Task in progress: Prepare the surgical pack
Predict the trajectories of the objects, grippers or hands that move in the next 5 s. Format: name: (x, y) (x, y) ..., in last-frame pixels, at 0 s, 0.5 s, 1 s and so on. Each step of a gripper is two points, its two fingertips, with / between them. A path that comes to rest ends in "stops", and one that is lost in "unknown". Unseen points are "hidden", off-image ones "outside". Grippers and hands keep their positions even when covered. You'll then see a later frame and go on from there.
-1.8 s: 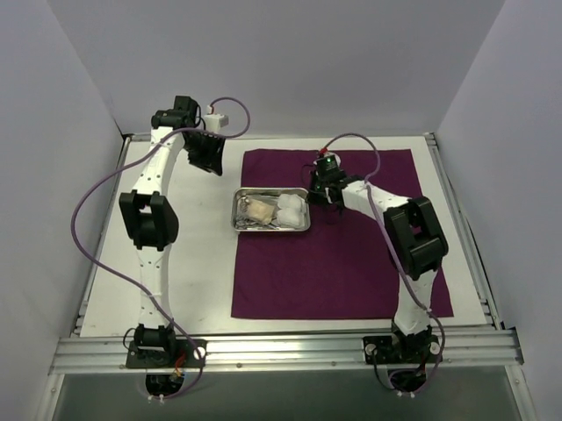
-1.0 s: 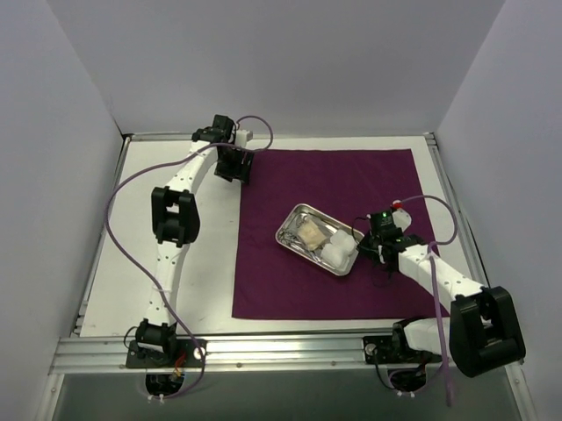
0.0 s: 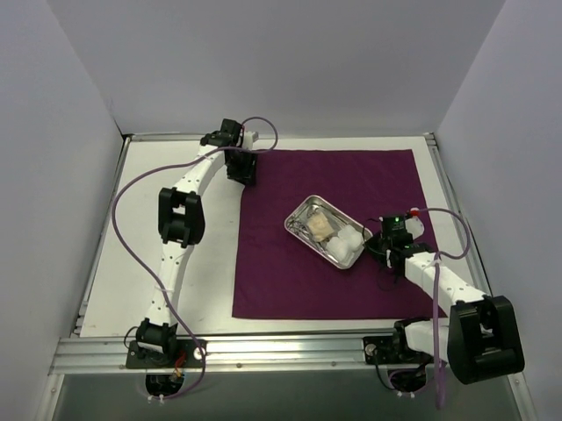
steel instrument tray: (328, 232) (326, 225) (293, 218) (269, 215) (257, 216) (271, 230) stops
purple cloth: (336, 235) (336, 235) (304, 228) (281, 226) (272, 229) (280, 240) stops
robot's left gripper: (246, 183)/(256, 184) (252, 184)/(252, 184) (217, 190)/(217, 190) (174, 220)/(174, 220) (186, 233)/(186, 233) (180, 248)/(180, 248) (170, 251)/(179, 250) (154, 229)/(168, 227) (158, 225)/(172, 224) (164, 234)/(178, 234) (166, 233)/(180, 234)
robot's right gripper: (366, 246)/(366, 246) (361, 239)/(371, 248) (382, 217)/(398, 232) (380, 229)/(397, 243) (380, 223)/(381, 223) (402, 227)/(402, 227) (401, 221)/(411, 229) (324, 198)/(344, 196) (245, 308)/(258, 284) (239, 361)/(254, 338) (245, 352)/(258, 338)

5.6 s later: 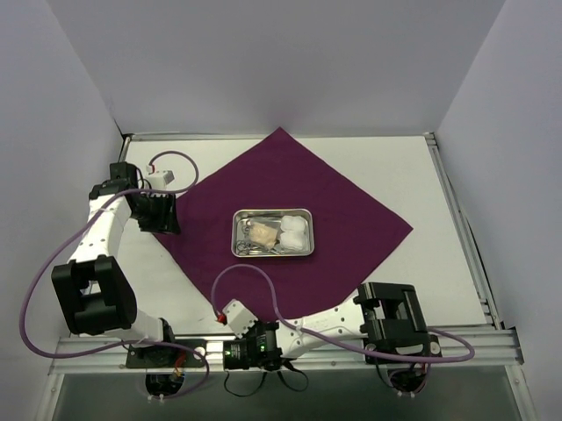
purple cloth: (278, 243) (278, 235) (278, 226) (278, 217) (278, 210) (278, 210) (277, 212) (275, 216) stops
robot's left gripper: (167, 232)/(181, 233) (171, 232)/(185, 233) (193, 210)/(205, 213) (205, 200)/(216, 202) (209, 196)/(221, 198) (219, 188)/(228, 190) (253, 192)/(259, 195) (257, 213)/(262, 214) (246, 173)/(253, 176) (214, 231)/(220, 234) (226, 249)/(232, 252)
robot's right gripper: (263, 342)/(264, 342) (271, 297)/(271, 297) (276, 219)/(276, 219) (271, 193)/(271, 193) (268, 188)/(280, 176) (277, 163)/(286, 159) (280, 186)/(280, 186) (278, 207)/(278, 207) (291, 181)/(291, 181) (325, 213)/(325, 213) (320, 240)/(320, 240)

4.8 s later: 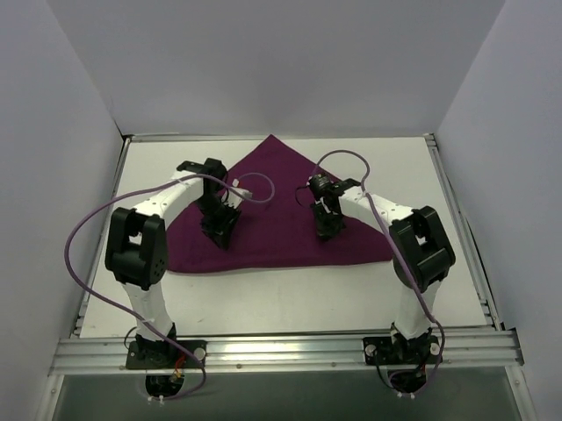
robot's left gripper: (222, 246)/(228, 249) (227, 250)/(233, 252) (220, 233)/(227, 236) (212, 257)/(219, 261) (209, 249)/(216, 254) (186, 268)/(193, 273) (188, 260)/(195, 264) (189, 248)/(196, 252) (179, 231)/(189, 234) (125, 248)/(146, 243) (140, 250)/(157, 247)
robot's right gripper: (324, 239)/(324, 239) (319, 239)/(319, 239) (326, 230)/(326, 230) (335, 257)/(335, 257) (334, 246)/(334, 246) (364, 254)/(364, 254) (366, 244)/(366, 244) (368, 253)/(368, 253) (366, 235)/(367, 235) (329, 209)/(334, 209) (329, 216)/(334, 216)

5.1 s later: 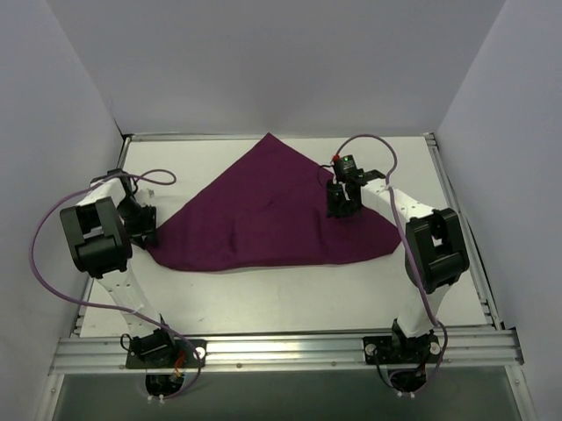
purple cloth: (273, 218) (275, 217) (279, 215) (289, 212) (298, 210) (300, 210) stops
robot's left gripper: (145, 249)/(158, 247) (162, 243)/(162, 243) (169, 208)/(169, 208) (226, 187)/(227, 187) (282, 196)/(282, 196) (295, 203)/(296, 203) (304, 220)/(309, 222) (316, 193)/(324, 200) (230, 209)/(243, 216) (233, 238)/(245, 247) (233, 235)/(246, 246)
robot's right gripper: (328, 216)/(333, 216) (321, 227)/(326, 227) (321, 229)/(325, 229) (320, 227)/(324, 227) (314, 224)/(318, 224) (310, 224)/(313, 224) (314, 221)/(317, 221) (333, 205)/(342, 208) (305, 211)/(323, 212) (311, 221)/(317, 221) (318, 223)/(319, 223)

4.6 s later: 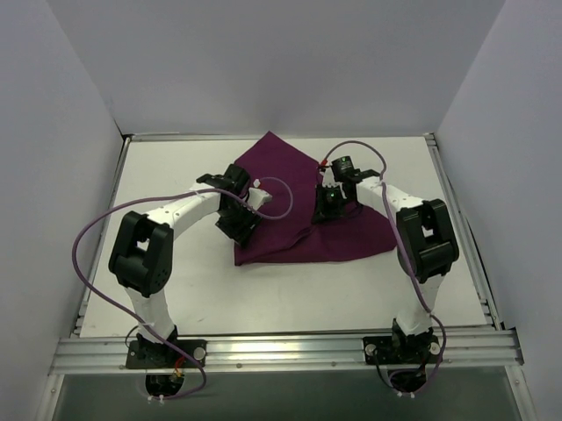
purple cloth: (300, 210) (305, 211) (306, 211) (306, 211) (306, 211) (305, 211) (295, 208) (285, 206) (278, 204) stops
robot's left gripper: (233, 237)/(245, 247) (233, 235)/(246, 245) (242, 217)/(252, 229) (269, 237)/(274, 251) (267, 233)/(273, 247) (244, 206)/(255, 216) (220, 204)/(232, 212) (223, 209)/(236, 215) (231, 211)/(239, 213) (236, 201)/(242, 202) (219, 206)/(229, 207)
robot's right gripper: (314, 222)/(314, 222) (320, 223)/(320, 223) (326, 218)/(341, 220) (404, 211)/(421, 221) (408, 221)/(415, 226) (405, 225)/(405, 225) (344, 204)/(344, 204) (266, 195)/(266, 195) (243, 194)/(243, 194) (248, 198)/(248, 198) (247, 190)/(247, 190)

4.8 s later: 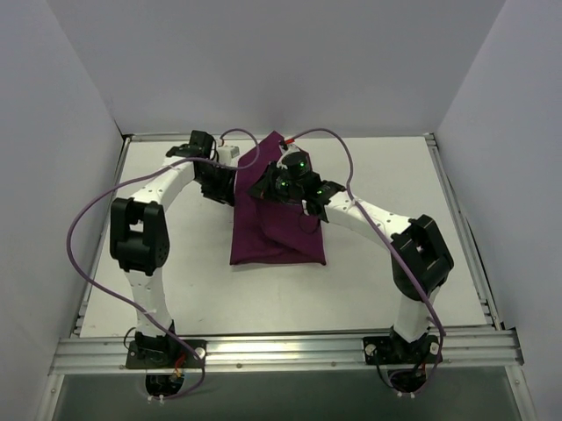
robot's left gripper: (225, 202)/(235, 204) (230, 219)/(237, 219) (226, 215)/(232, 214) (195, 193)/(214, 194) (221, 219)/(232, 221) (223, 232)/(226, 232) (208, 203)/(213, 203) (229, 222)/(234, 224) (232, 166)/(238, 168) (245, 198)/(250, 198) (239, 177)/(245, 178)
robot's right gripper: (247, 192)/(247, 192) (237, 192)/(237, 192) (217, 214)/(226, 215) (233, 178)/(248, 179) (310, 191)/(315, 193) (307, 199)/(317, 201) (275, 223)/(275, 223) (276, 246)/(276, 246) (304, 164)/(304, 164) (298, 193)/(298, 193) (300, 154)/(300, 154)

